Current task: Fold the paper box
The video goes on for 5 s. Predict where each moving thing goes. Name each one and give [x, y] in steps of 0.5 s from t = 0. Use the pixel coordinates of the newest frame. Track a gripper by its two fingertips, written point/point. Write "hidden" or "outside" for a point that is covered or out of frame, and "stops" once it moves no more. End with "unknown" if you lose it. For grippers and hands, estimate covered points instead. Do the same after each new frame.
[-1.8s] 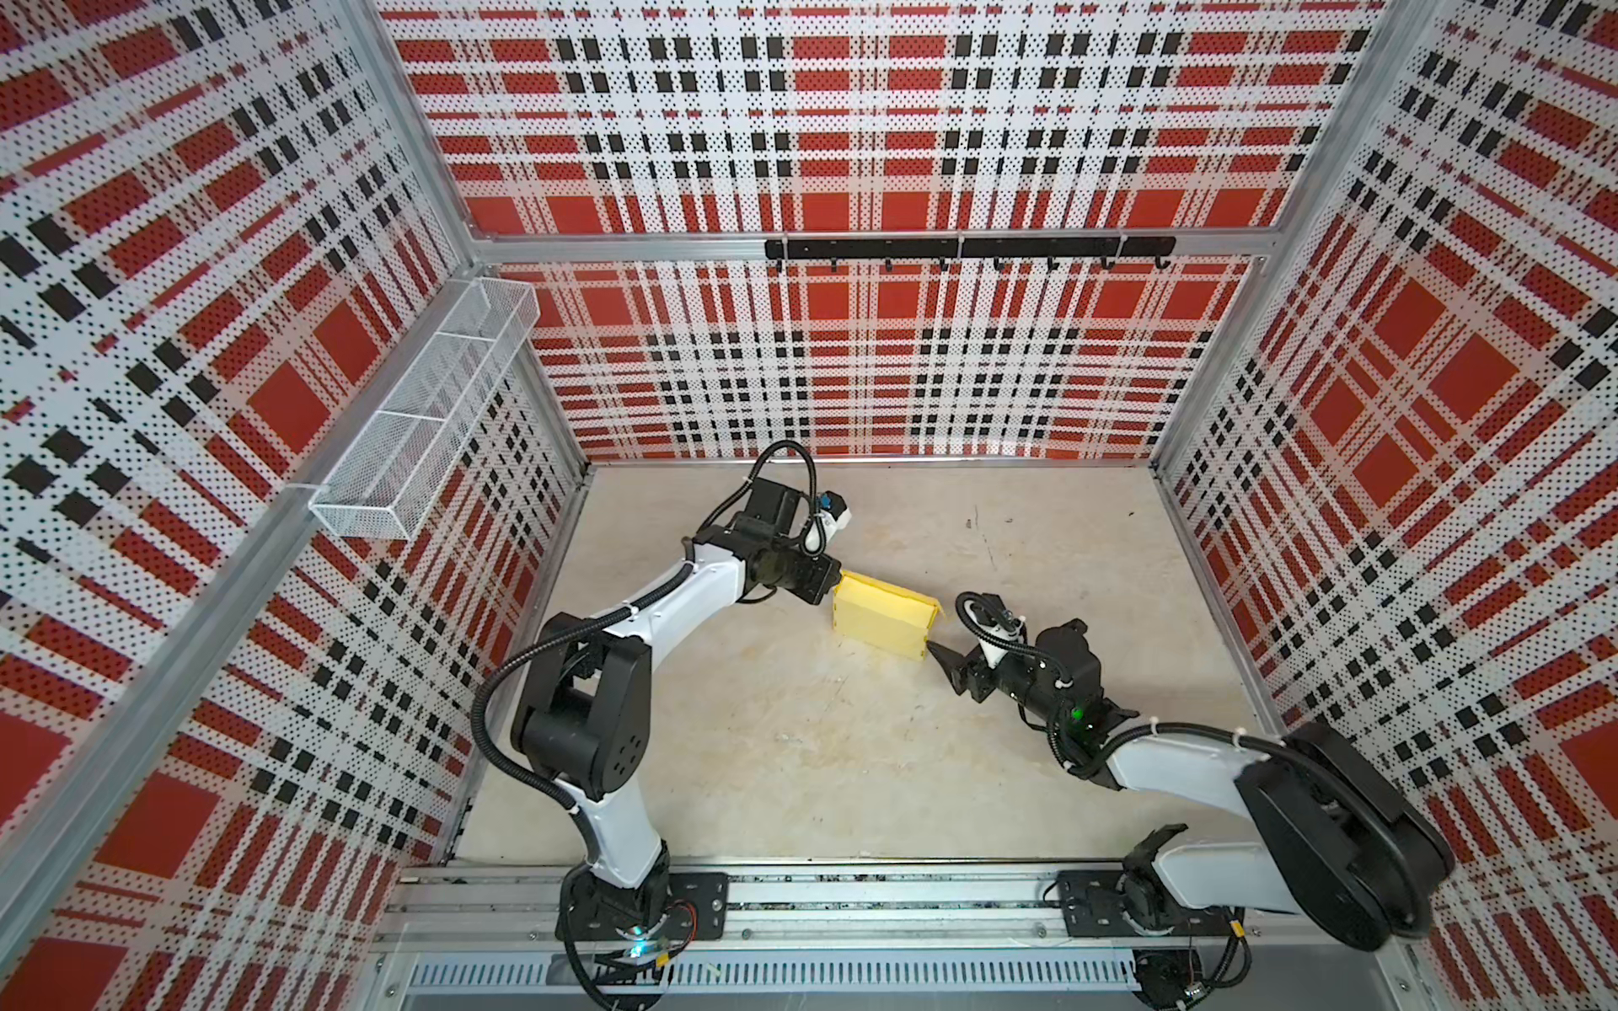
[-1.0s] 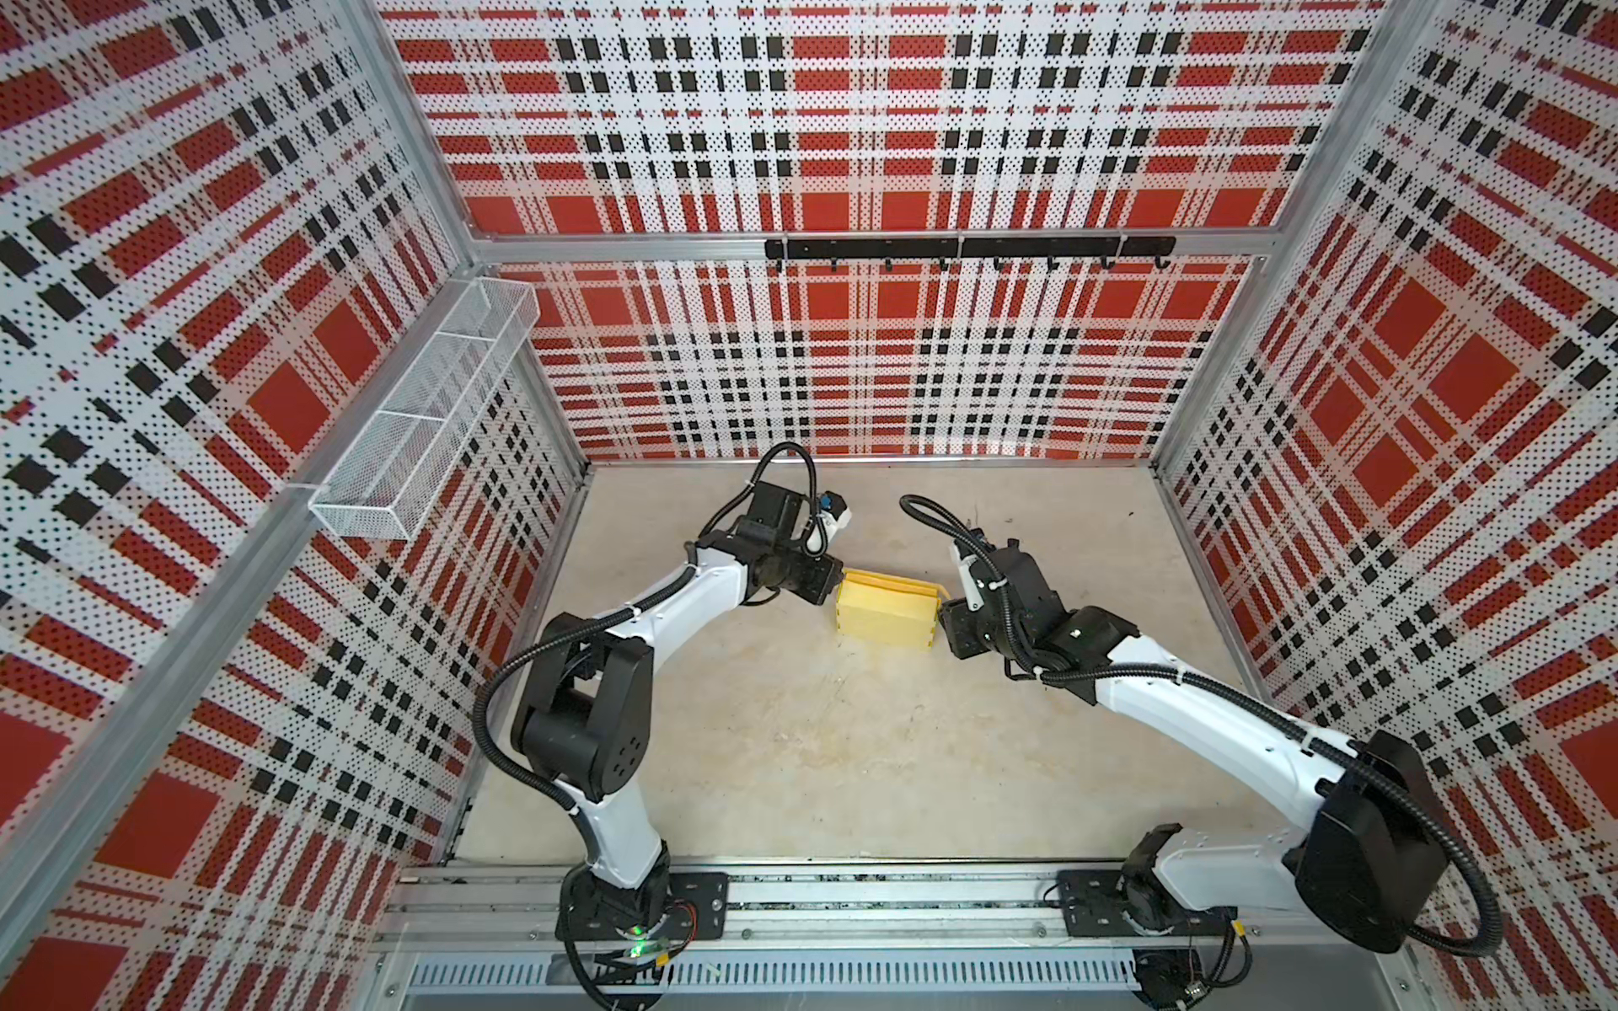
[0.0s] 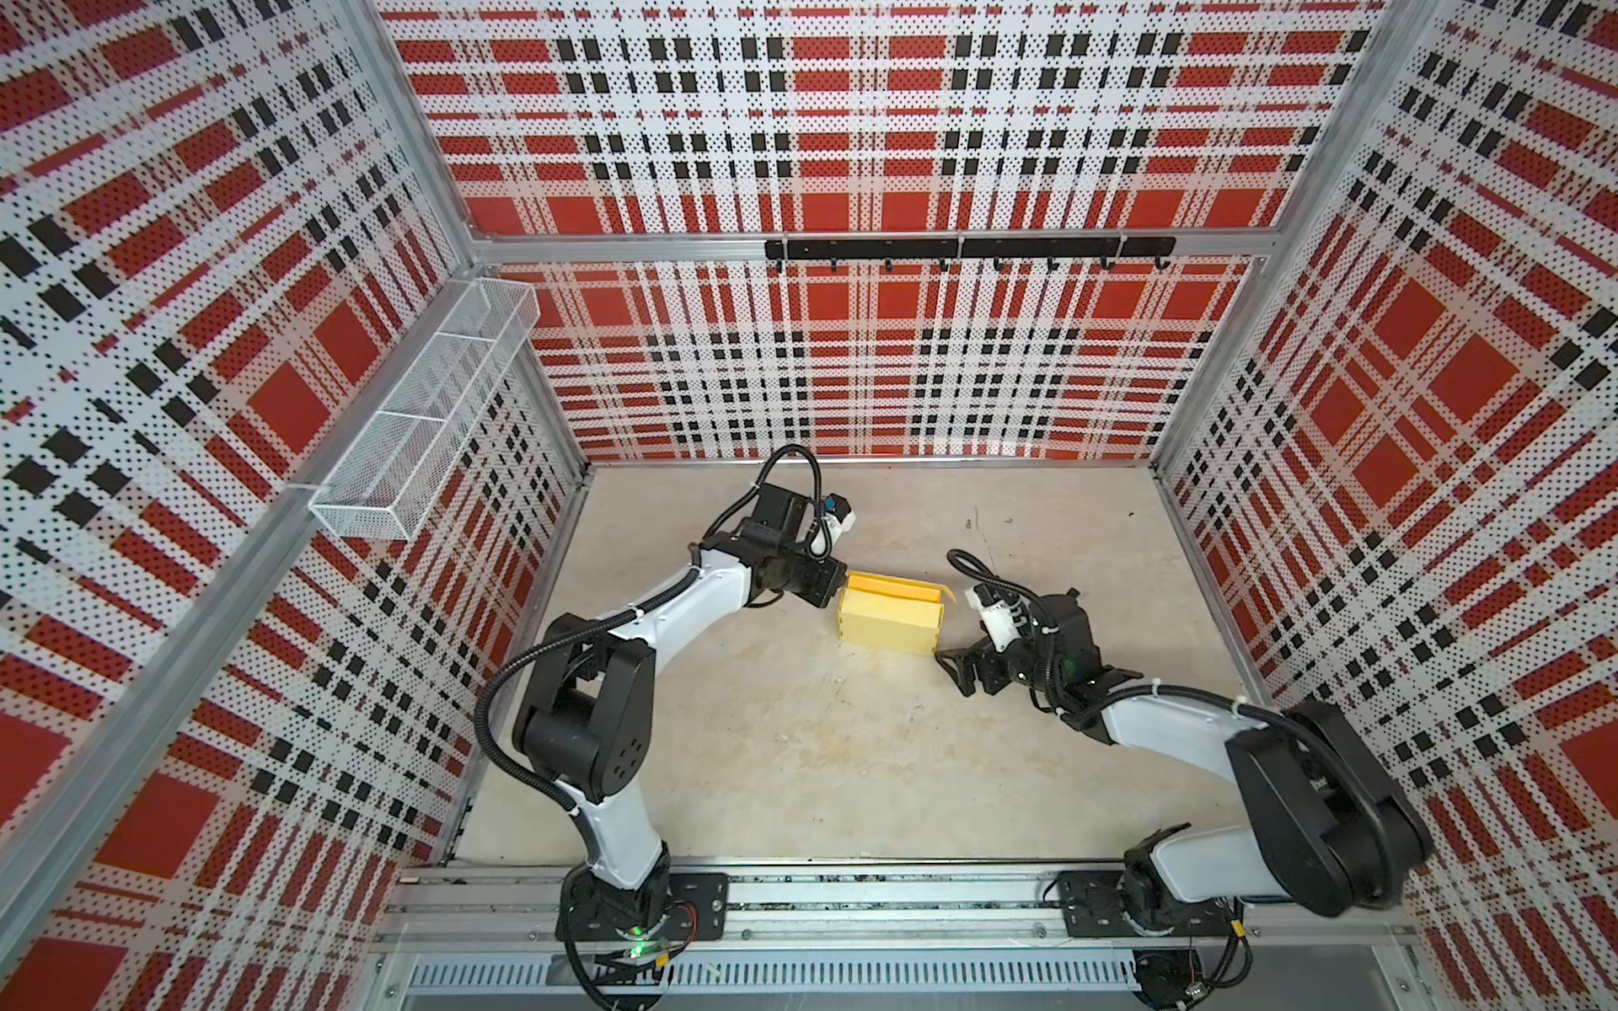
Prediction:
robot's right gripper: [938, 655]/[979, 627] [911, 639]/[940, 609] [911, 631]/[926, 611] stops

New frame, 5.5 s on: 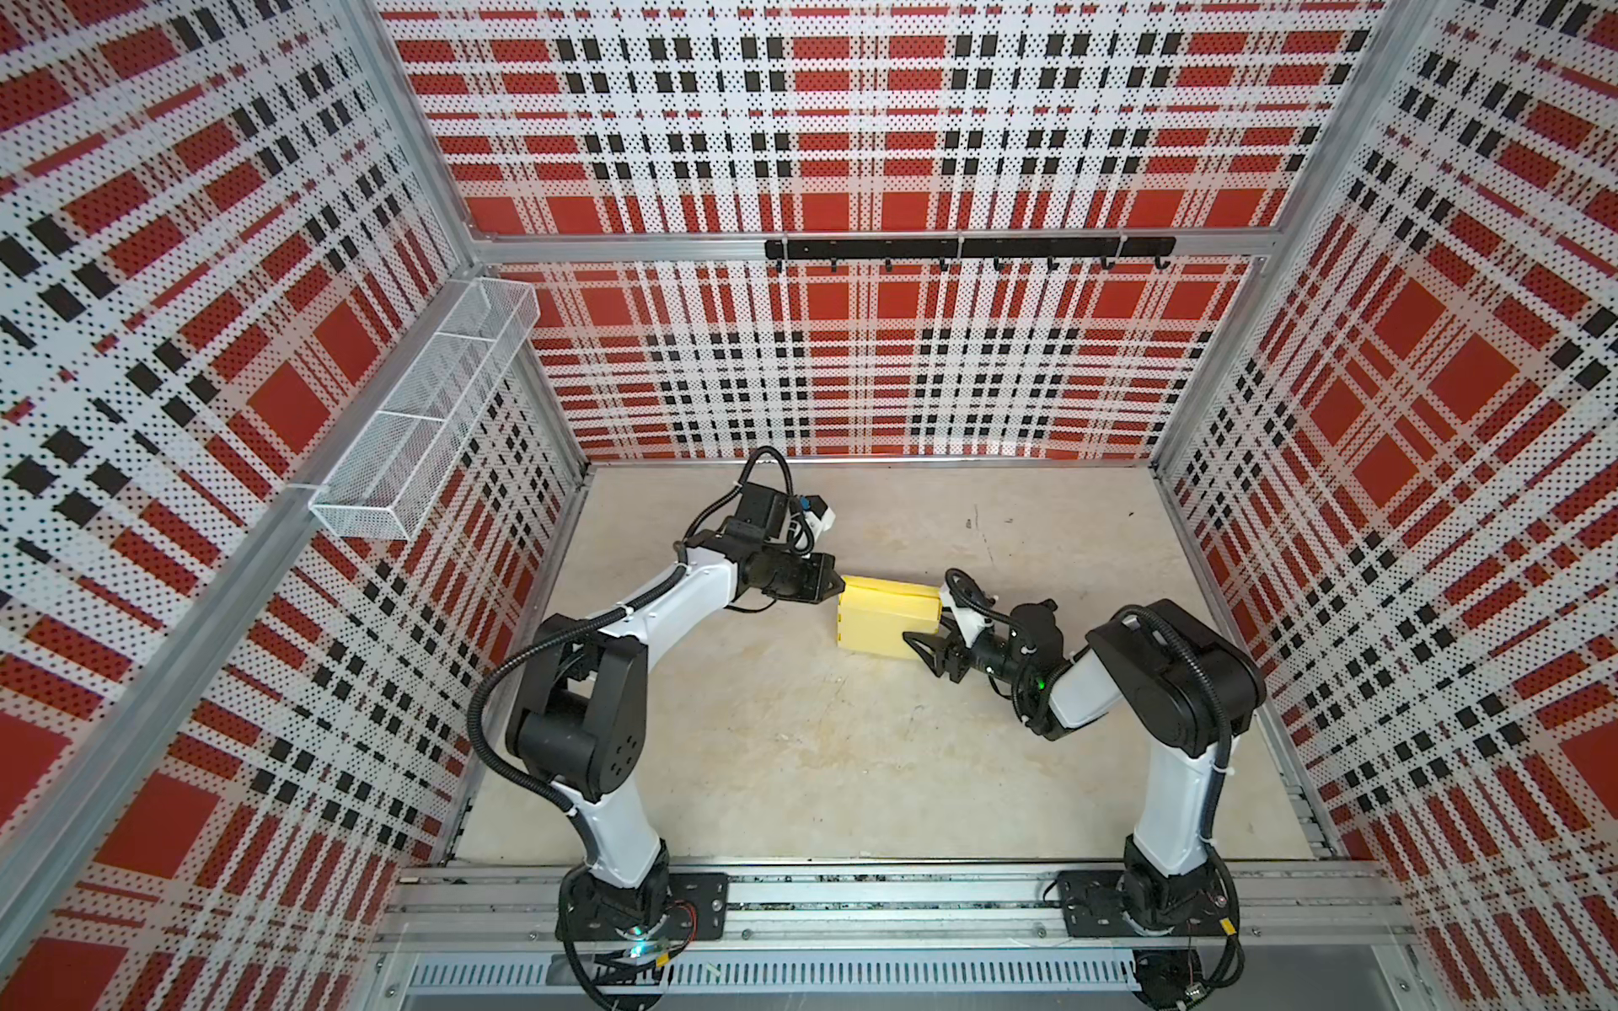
robot's right gripper: [905, 634]/[925, 610] [928, 638]/[960, 615] [965, 608]/[998, 599] [954, 614]/[978, 610] [952, 619]/[966, 618] [949, 620]/[954, 619] stops

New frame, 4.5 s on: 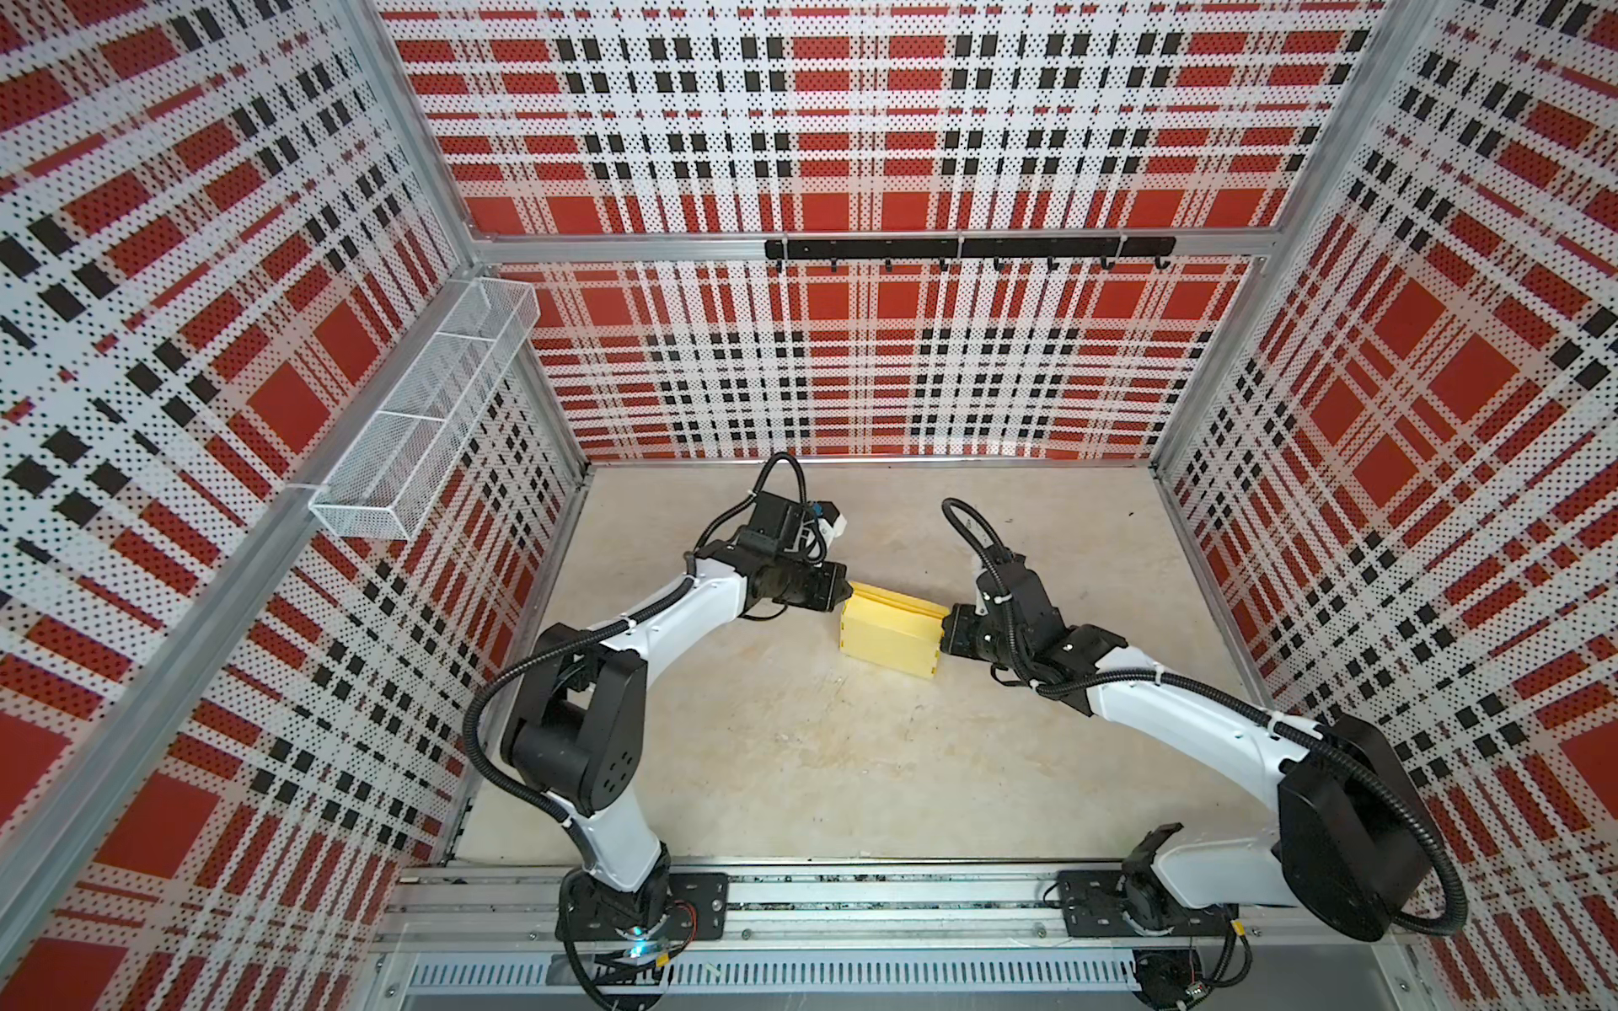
robot's right gripper: [943, 623]/[943, 623] [942, 617]/[942, 617] [944, 630]/[945, 630] [940, 637]/[940, 637] [934, 640]/[956, 640] [962, 590]/[988, 590] [925, 593]/[949, 591] [911, 605]/[929, 602] [910, 621]/[924, 618] stops

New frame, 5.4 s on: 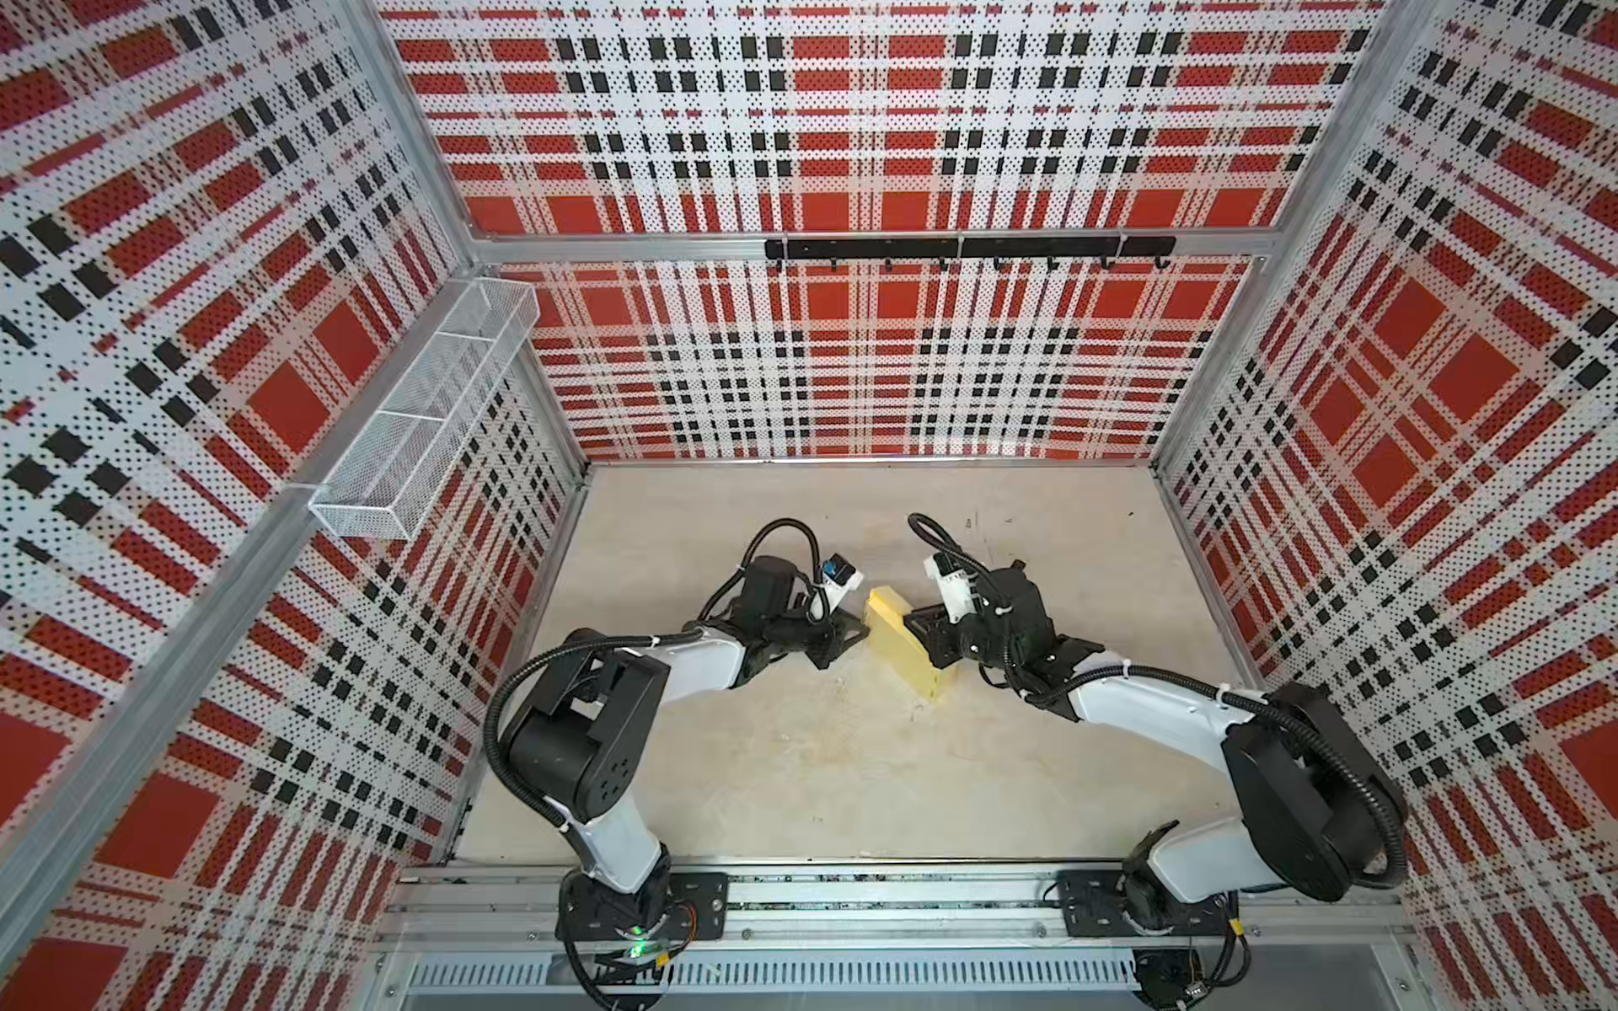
robot's left gripper: [860, 623]/[868, 632] [857, 580]/[857, 580] [879, 587]/[879, 587] [873, 598]/[873, 598] [874, 597]/[874, 597] [875, 595]/[875, 595] [875, 595]/[875, 595] [874, 595]/[874, 595] [875, 595]/[875, 595] [875, 595]/[876, 596] [857, 592]/[867, 597]
robot's right gripper: [907, 620]/[913, 617] [898, 623]/[905, 619] [895, 622]/[902, 619] [894, 626]/[901, 623] [895, 626]/[902, 622] [903, 633]/[914, 628] [926, 641]/[926, 641] [926, 647]/[926, 647] [936, 650]/[936, 650] [949, 679]/[949, 679] [931, 627]/[952, 618]

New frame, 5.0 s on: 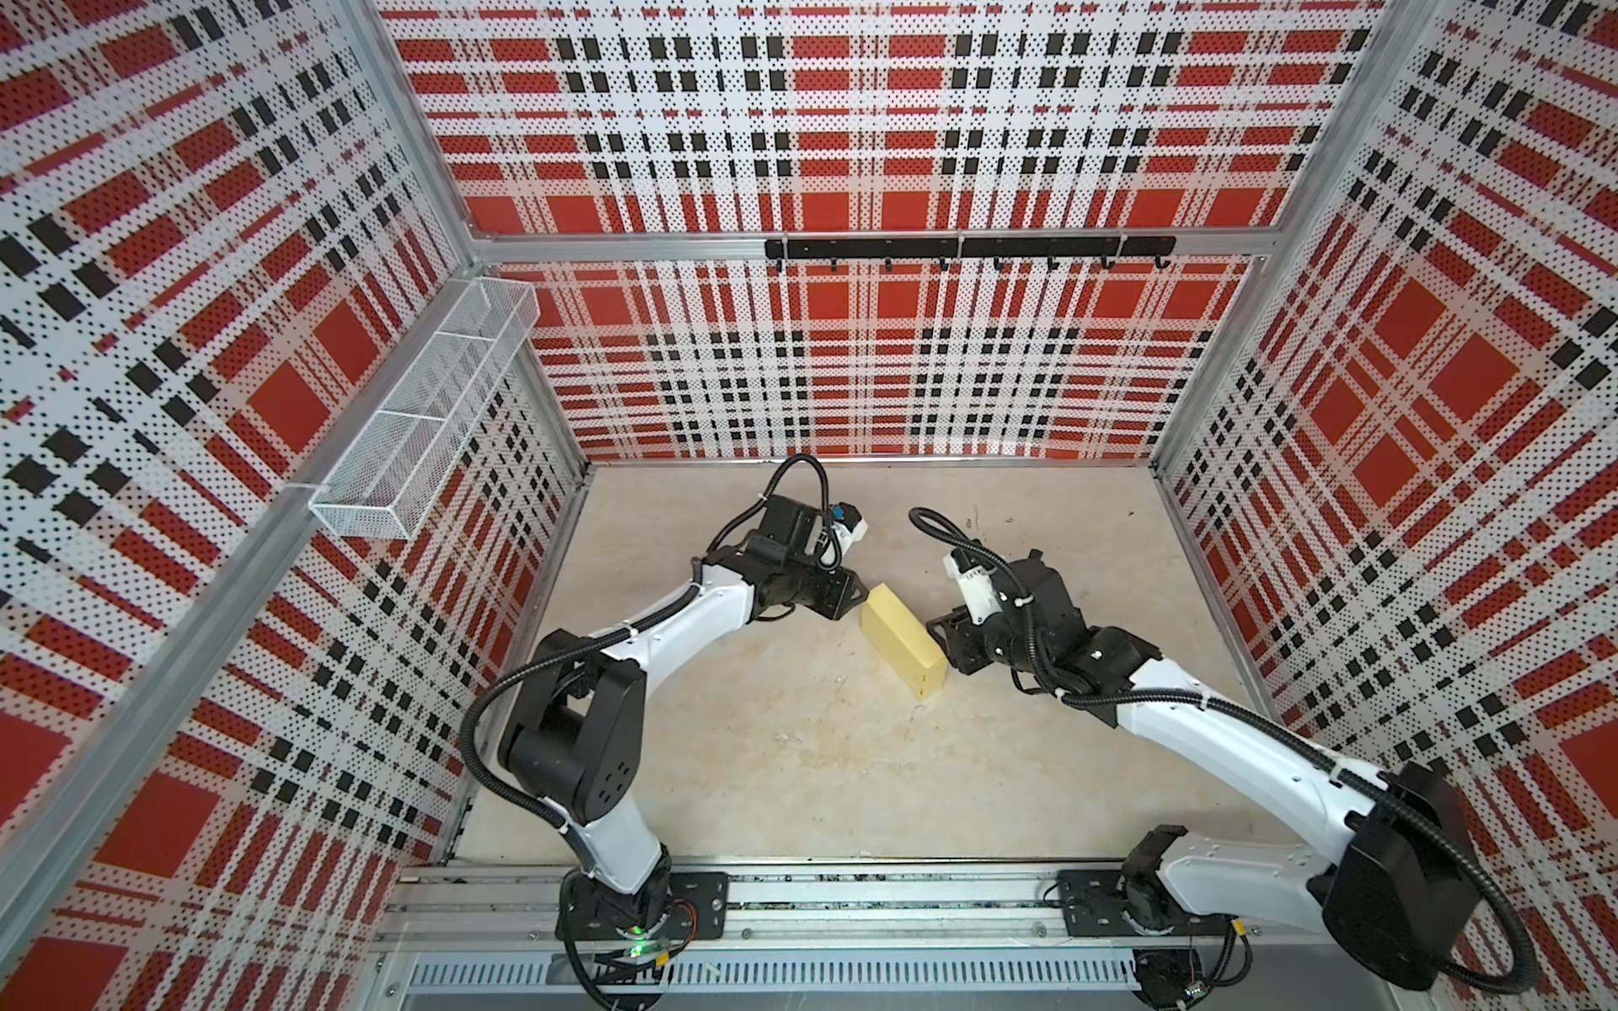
yellow paper box: [905, 639] [905, 639] [905, 638] [898, 633] [881, 625] stops
robot's left gripper: [854, 589]/[865, 594] [801, 575]/[824, 584] [799, 576]/[827, 588] [781, 569]/[810, 581] [711, 549]/[742, 554] [678, 550]/[710, 552] [672, 548]/[709, 551] [669, 560]/[716, 567] [689, 581]/[742, 593] [689, 592]/[742, 604] [680, 580]/[735, 591]
robot's right gripper: [928, 627]/[952, 616] [899, 629]/[930, 612] [900, 638]/[925, 624] [898, 634]/[915, 620] [884, 623]/[890, 599] [885, 640]/[887, 610] [887, 676]/[886, 630] [914, 659]/[933, 602] [982, 629]/[1031, 592] [1015, 610]/[1072, 589] [1033, 592]/[1094, 581]

